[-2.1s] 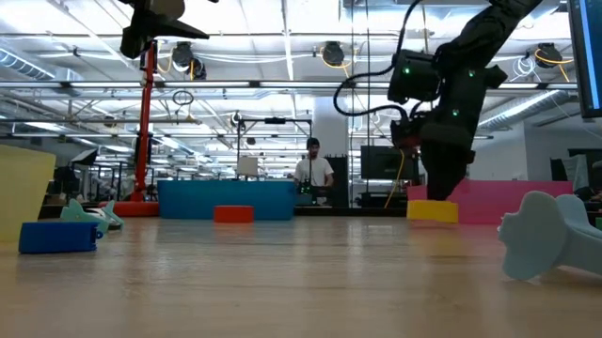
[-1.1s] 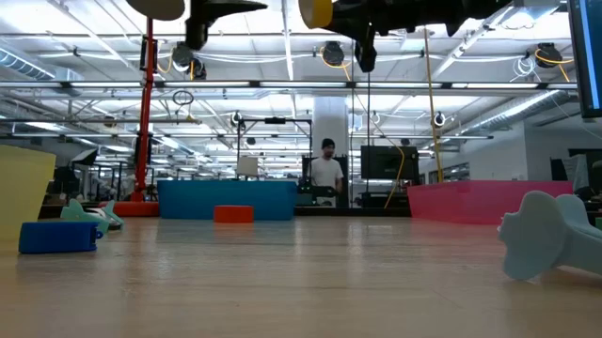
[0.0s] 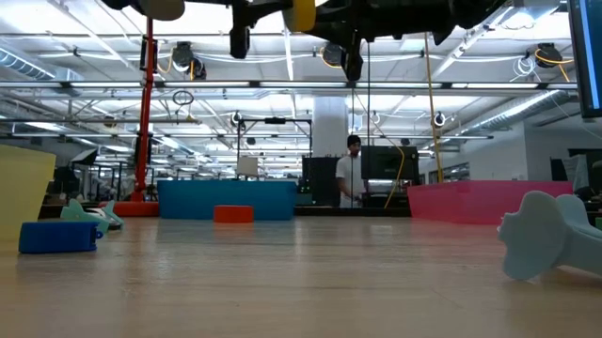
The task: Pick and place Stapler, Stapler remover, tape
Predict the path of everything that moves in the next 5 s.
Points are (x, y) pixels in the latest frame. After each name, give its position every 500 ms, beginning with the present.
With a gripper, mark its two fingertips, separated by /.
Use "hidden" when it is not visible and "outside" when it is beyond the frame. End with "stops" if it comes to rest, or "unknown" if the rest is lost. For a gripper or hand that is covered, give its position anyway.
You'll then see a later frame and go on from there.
yellow tape roll: (301, 11) (199, 19) (8, 39) hidden hidden hidden hidden hidden hidden hidden hidden
robot's left gripper: outside outside outside outside outside outside outside outside/(17, 64) (203, 85)/(215, 65) (236, 162)/(247, 151) (236, 190)/(244, 188)
robot's right gripper: (298, 23)/(298, 26) (308, 32)/(308, 60) (309, 39)/(309, 66) (309, 40)/(309, 67) (309, 40)/(309, 67) (309, 40)/(309, 67) (309, 40)/(309, 67) (309, 41)/(309, 67) (320, 63)/(321, 83) (344, 51)/(344, 68) (365, 37)/(366, 52)

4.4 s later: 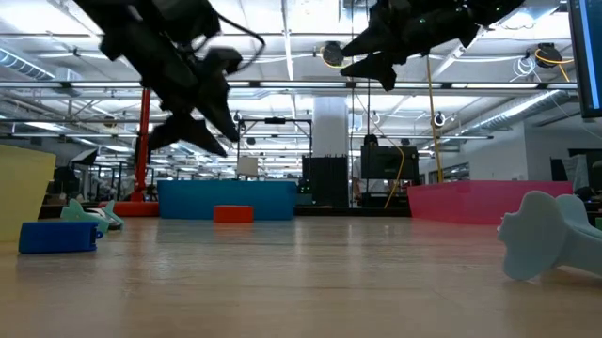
red tape roll: (233, 214) (233, 214) (233, 214) (212, 188) (159, 122) (106, 56) hidden hidden hidden hidden hidden
robot's left gripper: (230, 155)/(242, 142) (228, 190)/(237, 187) (235, 197)/(242, 195) (231, 218)/(238, 218) (224, 175)/(225, 175) (153, 49)/(156, 45) outside outside outside outside outside
robot's right gripper: (340, 54)/(342, 72) (360, 39)/(362, 55) (374, 46)/(376, 61) stops

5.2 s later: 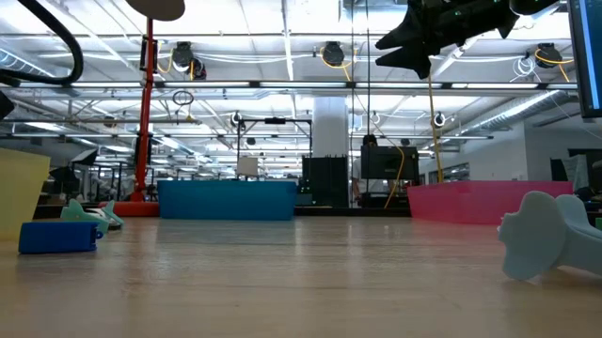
robot's left gripper: outside outside outside (124, 85)/(138, 73) outside/(15, 128) (8, 140)/(24, 143) outside/(10, 174) outside/(13, 176) (36, 177)/(83, 179) (127, 194)/(161, 187) outside/(35, 186)

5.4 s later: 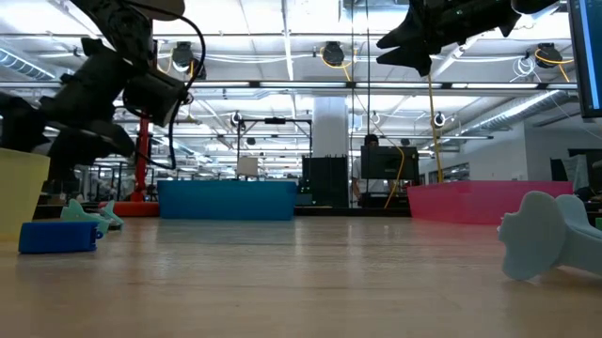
robot's left gripper: outside/(27, 182) outside outside outside outside outside outside outside outside outside/(3, 234) (57, 218)/(73, 225)

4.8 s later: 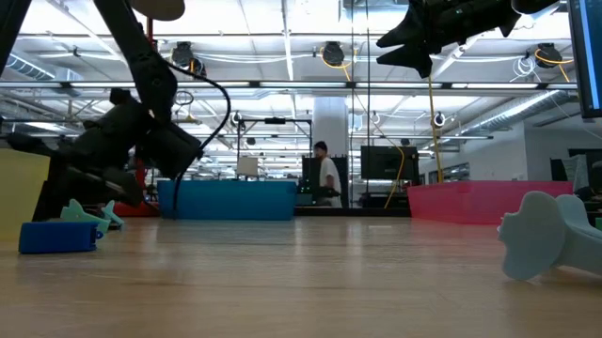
dark green staple remover: hidden (41, 218) (41, 218) (41, 218) (40, 216) (39, 198) (153, 157) (245, 144) hidden hidden hidden
blue plastic bin: (227, 200) (242, 200) stops
robot's left gripper: (14, 226)/(34, 233) (69, 208)/(85, 214) (19, 176)/(39, 185) (9, 213)/(39, 223) (7, 223)/(26, 229) (8, 197)/(16, 199) (201, 115)/(206, 111) (247, 147)/(252, 145) (224, 188)/(229, 188) (203, 201)/(208, 201) (199, 200)/(214, 202)

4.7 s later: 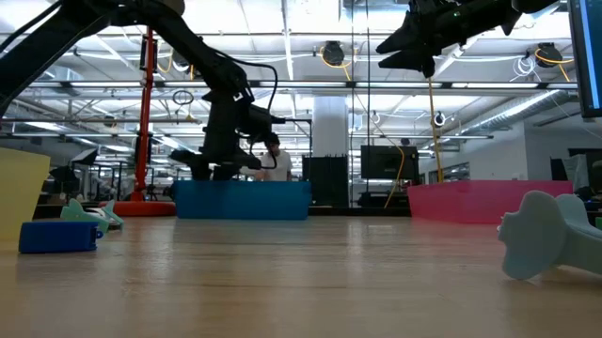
blue stapler: (59, 238) (59, 238) (59, 238) (59, 238) (59, 238) (59, 238) (59, 238) (59, 238) (118, 192) (205, 124) (223, 141)
robot's left gripper: (201, 200)/(212, 202) (203, 184)/(219, 184) (226, 102)/(235, 95) (189, 73)/(188, 56) (167, 59)/(171, 33) (103, 148)/(84, 126) (69, 193)/(45, 188) (53, 245)/(22, 249) (59, 245)/(53, 244) (216, 112)/(220, 107) (224, 150)/(228, 150)

